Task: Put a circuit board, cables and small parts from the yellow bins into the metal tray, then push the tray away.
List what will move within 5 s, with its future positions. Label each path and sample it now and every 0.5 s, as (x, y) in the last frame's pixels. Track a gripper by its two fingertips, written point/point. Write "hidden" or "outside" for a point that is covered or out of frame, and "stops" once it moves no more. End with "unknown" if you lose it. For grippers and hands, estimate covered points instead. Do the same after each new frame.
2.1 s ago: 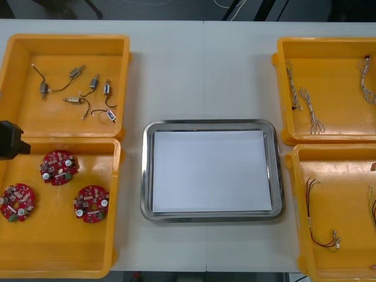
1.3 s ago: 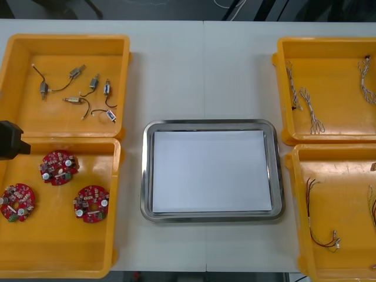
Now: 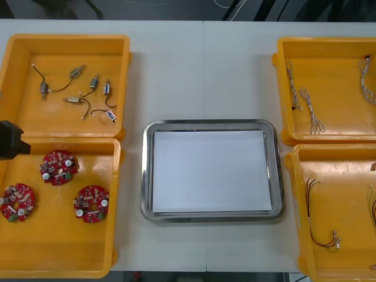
robot's left gripper: (27, 151)/(4, 154) (27, 151)/(4, 154) (27, 151)/(4, 154) (27, 151)/(4, 154) (27, 151)/(4, 154) (27, 152)/(4, 154) (31, 154)/(8, 157) (28, 168)/(7, 170) (23, 182)/(2, 179) (25, 193)/(5, 190) (29, 202)/(10, 197)
robot's right gripper: outside outside outside outside outside outside outside outside outside (373, 229)/outside (364, 229)/outside

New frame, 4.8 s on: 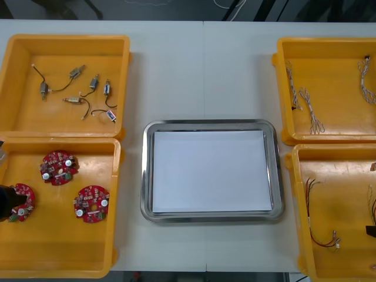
round red circuit board: (17, 202) (17, 202) (17, 202) (17, 202) (17, 202) (17, 202) (19, 203) (21, 203) (29, 202) (42, 203) (48, 205)
red, black and yellow wire harness: (375, 223) (375, 223) (375, 223) (375, 223) (374, 223) (374, 218) (374, 192) (375, 166) (366, 148) (343, 144) (326, 144)
robot's left gripper: (25, 199)/(5, 194) (33, 208)/(15, 203) (31, 214)/(13, 210) (36, 218)/(18, 214) (38, 212)/(21, 208) (37, 215)/(20, 211) (34, 214)/(23, 211) (31, 213)/(26, 212) (40, 215)/(35, 213) (51, 215)/(47, 213) (57, 220)/(53, 218)
robot's right gripper: (366, 229)/outside (363, 234)/outside (363, 232)/outside (360, 230)/outside (370, 229)/(370, 229) (371, 230)/(371, 230) outside outside (374, 161)/(374, 161) (334, 150)/(334, 150) (320, 144)/(320, 144)

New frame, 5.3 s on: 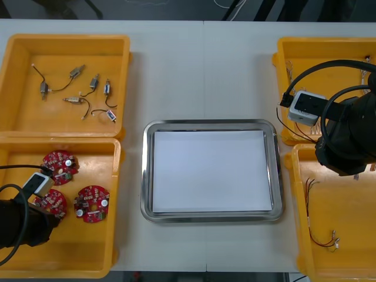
round red circuit board: (49, 207) (49, 208) (49, 208) (49, 208) (49, 208) (49, 208) (49, 208) (47, 205) (41, 198) (36, 191) (37, 181)
red, black and yellow wire harness: (321, 145) (321, 145) (321, 145) (321, 145) (320, 146) (320, 147) (319, 150) stops
robot's left gripper: (58, 221)/(51, 217) (63, 220)/(47, 212) (52, 211)/(36, 202) (37, 218)/(20, 209) (41, 218)/(27, 205) (49, 229)/(36, 215) (52, 235)/(40, 220) (53, 227)/(44, 216) (50, 222)/(48, 220) (42, 215)/(40, 213) (24, 205)/(22, 203)
robot's right gripper: (318, 146)/(318, 145) (318, 146)/(318, 145) (318, 146)/(318, 145) (318, 146)/(318, 145) (318, 146)/(318, 145) (317, 149)/(317, 148) (316, 153)/(316, 153) stops

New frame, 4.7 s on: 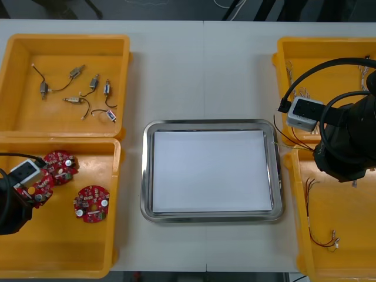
round red circuit board: (34, 188) (40, 176) (62, 167) (103, 164) (139, 163) (168, 170) (173, 182) (174, 189) stops
red, black and yellow wire harness: (318, 152) (318, 152) (318, 152) (318, 153) (318, 153) (318, 153) (318, 153) (319, 153) (319, 153) (314, 155) (283, 159)
robot's left gripper: (32, 206)/(30, 204) (27, 204)/(25, 201) (63, 187)/(60, 185) (108, 184)/(105, 183) (147, 181)/(144, 180) (176, 191)/(173, 190) (180, 202)/(177, 201) (181, 209)/(178, 208) (189, 209)/(170, 203) (189, 202)/(169, 197) (162, 175)/(140, 174)
robot's right gripper: (316, 154)/(316, 153) (316, 154)/(316, 153) (315, 154)/(316, 154) (315, 154)/(316, 154) (315, 154)/(316, 154) (316, 155)/(316, 154) (316, 155)/(316, 154) (317, 155)/(317, 155) (317, 155)/(317, 155) (315, 156)/(315, 155) (286, 163)/(286, 163)

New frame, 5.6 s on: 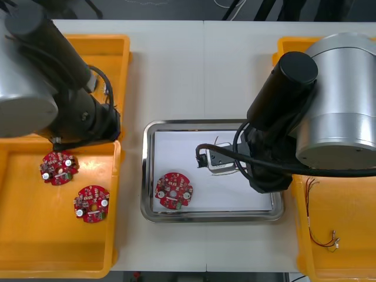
red, black and yellow wire harness: (247, 165) (240, 174) (234, 183) (230, 188) stops
robot's left gripper: (115, 138)/(92, 142) (91, 117)/(70, 126) (85, 106)/(68, 118) (85, 97)/(69, 110) (83, 95)/(69, 109) (97, 96)/(83, 110) (100, 98)/(87, 110) (111, 101)/(97, 114) (113, 106)/(100, 118) (114, 109)/(101, 121) (116, 114)/(103, 125)
robot's right gripper: (250, 168)/(250, 168) (246, 174)/(246, 174) (237, 192)/(236, 191) (231, 197)/(231, 197) (229, 198)/(228, 183) (228, 197)/(227, 177) (246, 183)/(246, 162) (251, 142)/(257, 119) (300, 105)/(314, 86) (338, 92)/(357, 80) (349, 95)/(369, 86)

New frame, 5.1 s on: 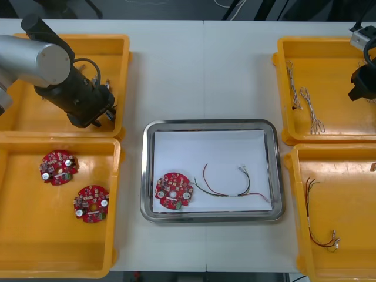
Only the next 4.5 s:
small metal solenoid with black lead: (109, 115) (108, 116) (108, 116) (107, 115) (106, 110) (104, 106) (108, 105) (144, 125) (166, 137) hidden
white twisted cable bundle: (312, 112) (312, 112) (312, 112) (312, 112) (312, 112) (312, 112) (312, 112) (315, 108) (328, 103) (344, 97)
robot's left gripper: (116, 114)/(103, 125) (118, 114)/(105, 125) (114, 118)/(109, 121) (113, 118)/(109, 121) (109, 109)/(105, 113) (107, 102)/(102, 105) (113, 101)/(106, 104) (153, 115)/(146, 116) (178, 142)/(172, 142) (180, 146)/(174, 146)
robot's right gripper: (351, 99)/(371, 91) (340, 99)/(359, 93) (314, 94)/(331, 89) (305, 103)/(321, 99) (305, 104)/(321, 101) (305, 111)/(321, 107) (303, 111)/(318, 108) (308, 109)/(309, 109) (326, 95)/(326, 95) (332, 92)/(332, 92)

